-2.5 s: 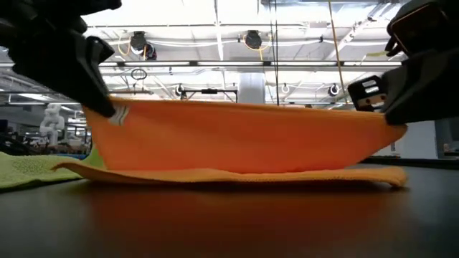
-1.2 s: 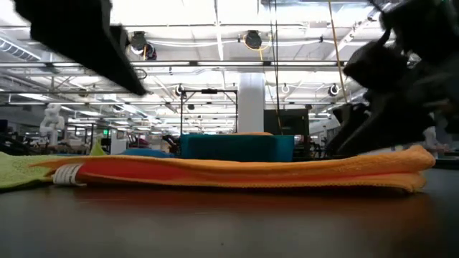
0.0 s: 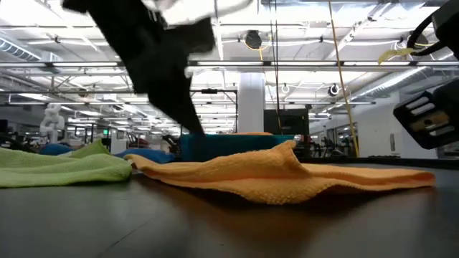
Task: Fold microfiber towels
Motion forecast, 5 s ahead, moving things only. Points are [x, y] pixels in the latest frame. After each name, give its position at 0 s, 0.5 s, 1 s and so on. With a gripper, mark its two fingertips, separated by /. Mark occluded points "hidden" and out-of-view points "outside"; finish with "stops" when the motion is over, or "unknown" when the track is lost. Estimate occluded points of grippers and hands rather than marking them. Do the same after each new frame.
orange microfiber towel: [280, 176] [280, 176] [280, 176] [282, 178] [285, 180] [290, 173] [295, 160] [299, 147] [301, 139] [292, 129] [273, 120]
left gripper: [200, 138]/[204, 136] [234, 154]/[249, 147] [251, 154]/[268, 135] [261, 170]/[275, 150] [268, 201]/[279, 187] [276, 192]/[286, 180] [285, 156]/[295, 145] [294, 120]/[303, 110] [295, 100]/[304, 89] [273, 81]/[281, 70] [232, 62]/[238, 53]
right gripper: [458, 158]/[458, 147] [458, 155]/[437, 145] [458, 154]/[434, 145] [458, 159]/[428, 149] [458, 167]/[416, 156] [458, 172]/[415, 160] [458, 173]/[419, 162] [458, 175]/[424, 164] [458, 174]/[430, 163] [458, 168]/[433, 157] [450, 161]/[422, 149]

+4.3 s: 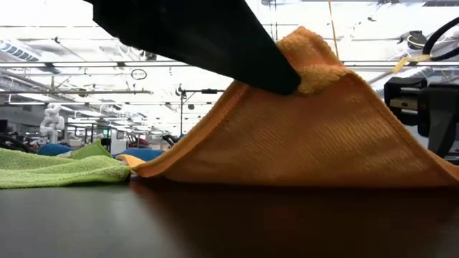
orange microfiber towel: [300, 135] [280, 121] [265, 125] [260, 126] [262, 126] [266, 122] [306, 115] [342, 109] [328, 99] [314, 130] [301, 158]
left gripper: [291, 92]/[300, 82] [246, 64]/[253, 54] [218, 76]/[224, 66] [213, 80]/[218, 70] [213, 80]/[218, 70] [219, 82]/[224, 72] [265, 84]/[270, 74] [282, 66]/[288, 57] [233, 39]/[240, 30] [224, 87]/[230, 81] [224, 137]/[229, 133]
right gripper: [458, 172]/[434, 161] [458, 163]/[431, 152] [423, 162]/[396, 145] [405, 148]/[380, 134] [392, 139]/[374, 123] [391, 113]/[386, 100] [416, 56]/[418, 45] outside outside outside [333, 146]/[336, 139]

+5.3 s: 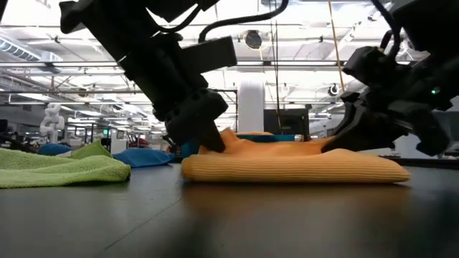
orange microfiber towel: [291, 162] [293, 166] [293, 167] [293, 167] [293, 167] [288, 161] [267, 123] [247, 85] [236, 82] [233, 103] [232, 117]
left gripper: [219, 152]/[224, 148] [218, 105]/[225, 99] [214, 77]/[223, 66] [215, 127]/[225, 114] [217, 166]/[226, 149] [216, 174]/[223, 157] [209, 113]/[214, 101] [201, 52]/[206, 46] [200, 44]/[204, 41] [203, 72]/[206, 70] [206, 91]/[209, 89]
right gripper: [321, 151]/[325, 146] [329, 115]/[325, 108] [377, 92]/[359, 86] [431, 147]/[387, 139] [410, 176]/[373, 159] [382, 170]/[355, 152] [345, 114]/[329, 101] [308, 58]/[302, 50] [285, 52]/[283, 47] [270, 79]/[269, 75] [262, 95]/[261, 92]

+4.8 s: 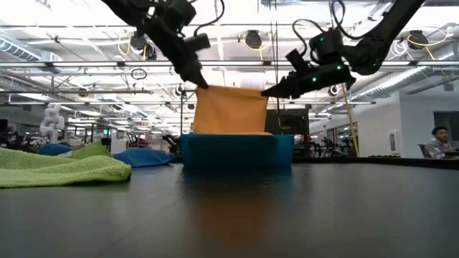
orange microfiber towel: [231, 116] [233, 118] [232, 123] [237, 127] [241, 131] stops
left gripper: [205, 89]/[208, 87] [207, 94]/[210, 92] [204, 105]/[207, 103] [192, 68]/[195, 65] [181, 31]/[184, 28] [167, 23]/[169, 18] [162, 61]/[164, 57] [138, 60]/[140, 55] [128, 59]/[130, 54] stops
right gripper: [262, 95]/[261, 92] [262, 94]/[261, 91] [263, 108]/[263, 104] [285, 77]/[284, 73] [307, 46]/[305, 42] [328, 40]/[326, 36] [322, 73]/[321, 69] [321, 77]/[320, 72] [320, 77]/[318, 72] [320, 79]/[319, 75] [322, 86]/[321, 83]

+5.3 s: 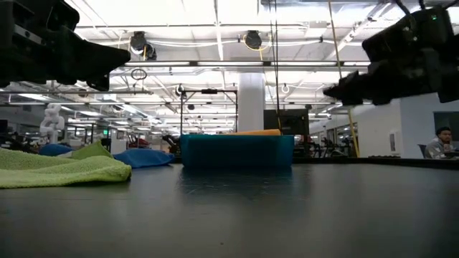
green microfiber towel: [59, 168] [59, 168] [59, 168] [59, 168] [59, 168] [59, 168] [59, 168] [59, 168] [59, 170] [98, 173] [190, 172]
right gripper: [324, 94]/[323, 90] [303, 91]/[301, 87] [273, 91]/[271, 86] [222, 93]/[221, 88] [165, 102]/[163, 96] [120, 128]/[117, 122] [123, 162]/[117, 152] [123, 176]/[117, 166] [123, 182]/[118, 173] [230, 163]/[227, 157] [308, 142]/[305, 136]

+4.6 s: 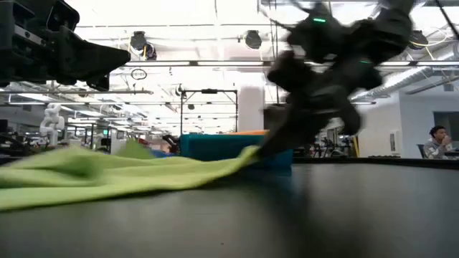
green microfiber towel: [108, 174] [211, 171] [252, 169] [250, 169] [245, 170] [239, 170] [233, 170] [233, 170] [233, 166] [235, 146] [236, 126]
left gripper: [129, 59]/[131, 54] [131, 58]/[133, 53] [157, 62]/[159, 56] [171, 87]/[174, 82] [142, 142]/[147, 138] [105, 180]/[111, 178] [73, 144]/[79, 142] [169, 142]/[176, 136] [229, 148]/[240, 137] [193, 107]/[202, 95] [156, 66]/[164, 53]
right gripper: [257, 158]/[255, 152] [320, 138]/[318, 131] [345, 127]/[342, 120] [344, 123]/[341, 116] [343, 121]/[340, 114] [343, 120]/[339, 113] [342, 119]/[339, 111] [342, 118]/[339, 110] [347, 116]/[343, 107] [376, 106]/[367, 96] [406, 97]/[391, 84]

